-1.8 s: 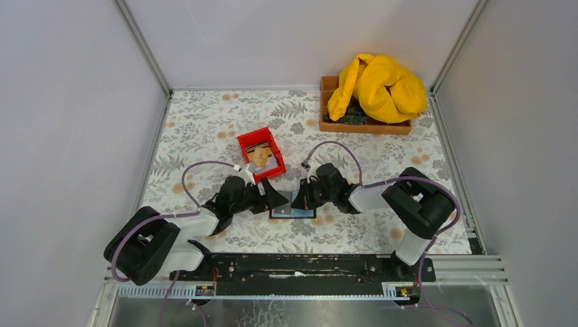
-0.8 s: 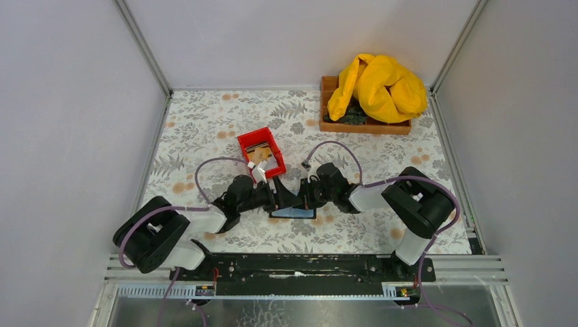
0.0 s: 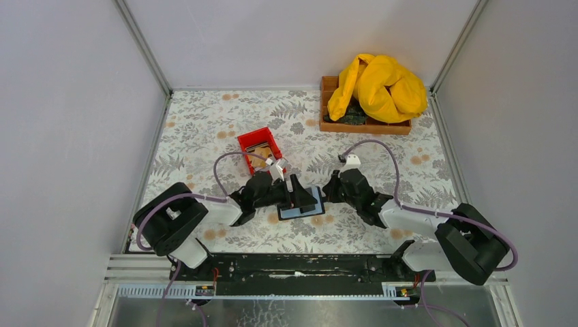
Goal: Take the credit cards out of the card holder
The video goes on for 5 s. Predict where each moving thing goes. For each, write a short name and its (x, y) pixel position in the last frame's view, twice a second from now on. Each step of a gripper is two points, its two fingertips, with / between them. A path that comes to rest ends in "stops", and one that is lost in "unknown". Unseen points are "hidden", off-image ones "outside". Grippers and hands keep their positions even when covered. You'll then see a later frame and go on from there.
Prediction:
black credit card: (305, 201) (305, 201) (305, 201) (305, 201) (302, 201) (297, 201) (291, 196) (287, 190) (286, 187) stops
robot's left gripper: (306, 203)/(318, 200) (300, 202)/(312, 199) (294, 204)/(308, 200) (300, 205)/(305, 202) (300, 207)/(301, 206) (299, 207)/(299, 207) (289, 202)/(289, 202) (282, 198)/(282, 198) stops
robot's right gripper: (324, 187)/(324, 187) (314, 196)/(314, 196) (311, 194)/(311, 194) (311, 194)/(311, 194) (310, 194)/(310, 194) (311, 193)/(311, 193) (310, 192)/(310, 192) (308, 196)/(308, 196) (305, 193)/(308, 187) (304, 199)/(307, 193) (301, 197)/(302, 194)

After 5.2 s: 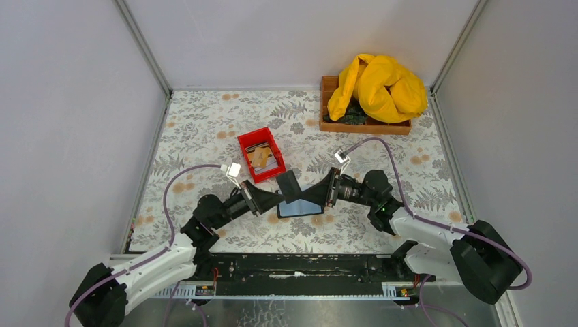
black credit card: (289, 186) (290, 185) (292, 203) (293, 209) (286, 202) (266, 174) (253, 152) (257, 140) (259, 144) (258, 147) (258, 149)
robot's left gripper: (286, 197)/(286, 197) (287, 196)/(288, 197) (284, 194)/(287, 200) (284, 199)/(285, 201) (284, 201)/(284, 201) (263, 172)/(263, 172) (243, 149)/(243, 149) (248, 135)/(248, 135) (253, 140)/(253, 140) (254, 142)/(254, 141) (250, 145)/(253, 141)
robot's right gripper: (300, 195)/(301, 193) (300, 195)/(300, 195) (302, 209)/(302, 209) (304, 216)/(304, 216) (304, 217)/(304, 215) (315, 197)/(317, 196) (325, 205)/(326, 204) stops

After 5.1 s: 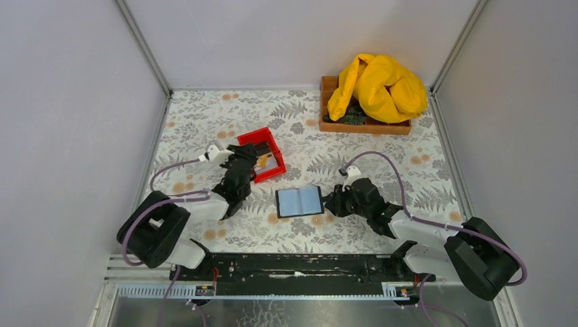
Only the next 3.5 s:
black card holder with blue sleeves: (300, 202) (300, 202) (301, 199) (303, 194) (309, 186) (312, 182) stops
robot's left gripper: (246, 146)/(250, 142) (256, 171)/(278, 166) (242, 177)/(265, 170) (227, 179)/(247, 168) stops
robot's right gripper: (325, 204)/(328, 203) (320, 207)/(320, 207) (297, 203)/(297, 203) (291, 216)/(291, 216) (301, 193)/(301, 193) (286, 152)/(286, 152) (283, 161)/(283, 161) (280, 168)/(280, 168)

